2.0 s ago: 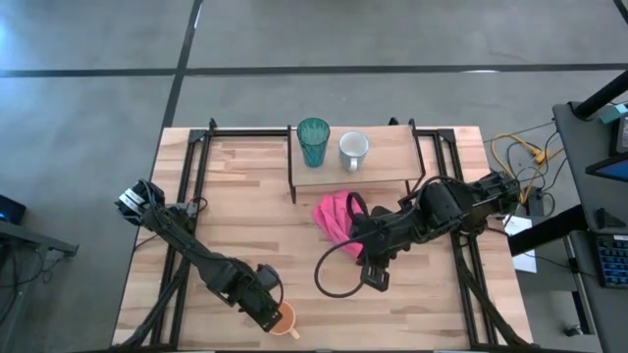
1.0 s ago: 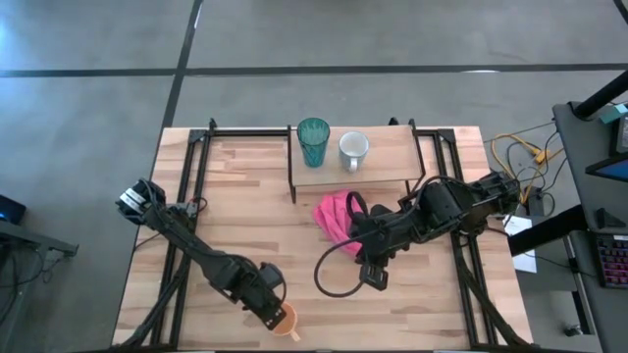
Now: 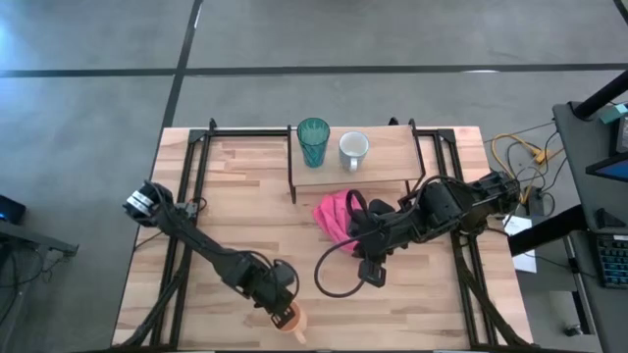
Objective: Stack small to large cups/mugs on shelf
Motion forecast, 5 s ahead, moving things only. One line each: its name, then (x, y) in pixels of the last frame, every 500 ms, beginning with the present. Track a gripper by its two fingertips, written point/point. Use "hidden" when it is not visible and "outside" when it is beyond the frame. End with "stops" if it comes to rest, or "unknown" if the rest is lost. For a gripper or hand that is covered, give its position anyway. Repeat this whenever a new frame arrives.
orange mug: (290, 321) (296, 277) (321, 233) (327, 226) (330, 222) (332, 219) stops
robot's left gripper: (280, 305)/(281, 305) (293, 263)/(293, 263) (312, 220)/(312, 220) (314, 212)/(314, 212) (317, 207)/(317, 207) (319, 205)/(319, 205) stops
robot's right gripper: (353, 255)/(354, 251) (353, 254)/(354, 249) (351, 245)/(353, 241) (338, 245)/(339, 241) (343, 245)/(345, 242) (343, 241)/(345, 238) (340, 243)/(343, 239) (338, 243)/(341, 238) (337, 242)/(342, 236) (341, 239)/(343, 236) (344, 237)/(345, 235)

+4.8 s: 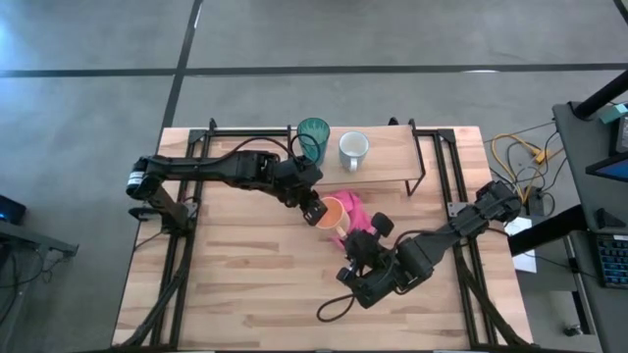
orange mug: (332, 216) (337, 213) (341, 210) (345, 208) (349, 206) (353, 201) (357, 197) (365, 187) (410, 178) (422, 166) (427, 162)
robot's left gripper: (321, 202)/(321, 202) (324, 200)/(324, 200) (332, 196)/(332, 197) (334, 193)/(335, 195) (336, 192)/(337, 193) (344, 185)/(345, 186) (346, 181)/(346, 182) (350, 173)/(352, 178) stops
robot's right gripper: (342, 239)/(343, 236) (348, 233)/(349, 231) (353, 230)/(355, 227) (356, 227)/(358, 225) (360, 224)/(362, 221) (367, 220)/(369, 218) (370, 217)/(372, 215) (374, 213)/(376, 211) (384, 200)/(385, 200) (388, 192)/(388, 192) (405, 180)/(406, 180)

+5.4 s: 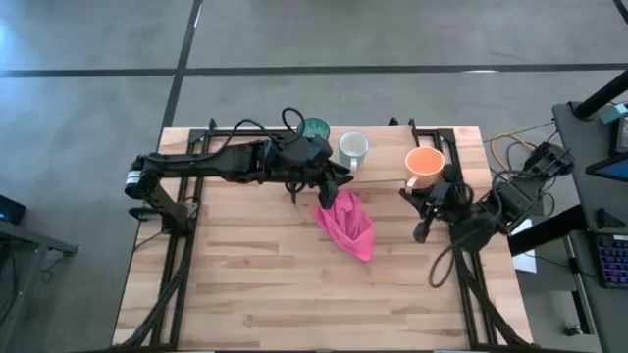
orange mug: (422, 169) (421, 171) (410, 175) (403, 168) (396, 163) (395, 158) (393, 153) stops
robot's right gripper: (400, 191)/(400, 191) (405, 195)/(405, 195) (398, 202)/(398, 202) (389, 195)/(389, 194) (385, 188)/(385, 187) (383, 180)/(383, 180) (381, 171)/(381, 171) (378, 171)/(378, 171) (377, 172)/(378, 172) (377, 175)/(378, 170) (380, 178)/(380, 175)

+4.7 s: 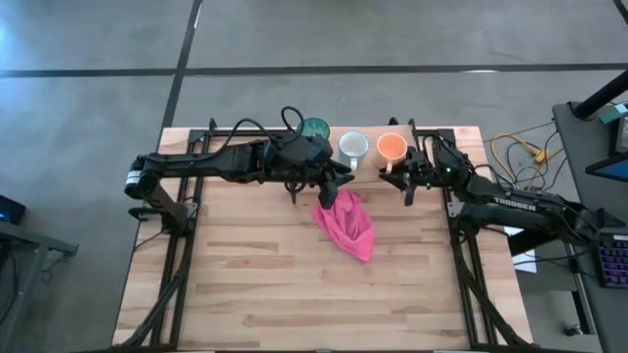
robot's left gripper: (351, 170)/(354, 175) (351, 171)/(354, 176) (351, 171)/(354, 176) (351, 172)/(354, 177) (351, 172)/(354, 177) (351, 172)/(354, 177) (351, 172)/(354, 177) (351, 172)/(354, 177) (351, 174)/(352, 174) (349, 162)/(349, 162) (343, 153)/(343, 153)
robot's right gripper: (378, 174)/(379, 170) (382, 177)/(383, 173) (385, 178)/(385, 175) (386, 176)/(387, 172) (392, 171)/(393, 168) (394, 176)/(395, 173) (400, 178)/(401, 174) (410, 175)/(411, 173) (408, 168)/(408, 168) (396, 164)/(396, 164) (399, 155)/(399, 155)

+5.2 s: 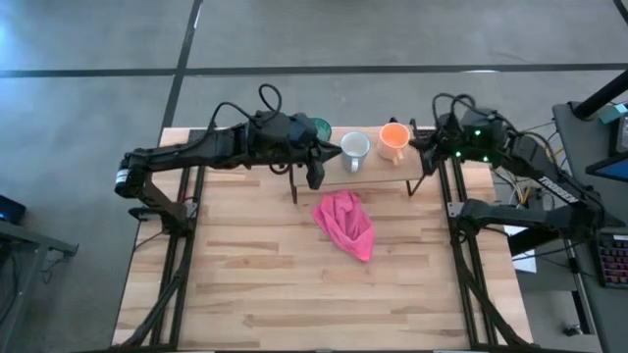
robot's left gripper: (341, 148)/(341, 149) (339, 142)/(339, 142) (339, 143)/(339, 143) (339, 143)/(339, 143) (337, 142)/(337, 142) (334, 139)/(334, 139) (334, 139)/(334, 139) (323, 136)/(323, 136) (289, 161)/(289, 161) (265, 172)/(265, 172) (253, 172)/(253, 172)
robot's right gripper: (406, 144)/(406, 144) (395, 133)/(395, 133) (398, 137)/(398, 137) (395, 142)/(395, 142) (399, 145)/(399, 145) (396, 149)/(396, 149) (398, 142)/(398, 142) (413, 147)/(413, 147) (424, 153)/(424, 153) (423, 164)/(423, 164) (424, 168)/(424, 168)

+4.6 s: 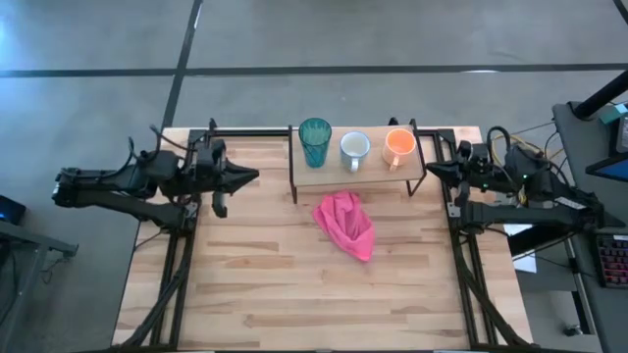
robot's left gripper: (261, 172)/(261, 172) (252, 173)/(252, 173) (244, 175)/(244, 175) (240, 179)/(240, 179) (243, 184)/(243, 185) stops
robot's right gripper: (424, 165)/(424, 165) (424, 169)/(424, 169) (415, 176)/(415, 176) (407, 179)/(407, 179) (400, 184)/(400, 184) (397, 189)/(397, 189) stops

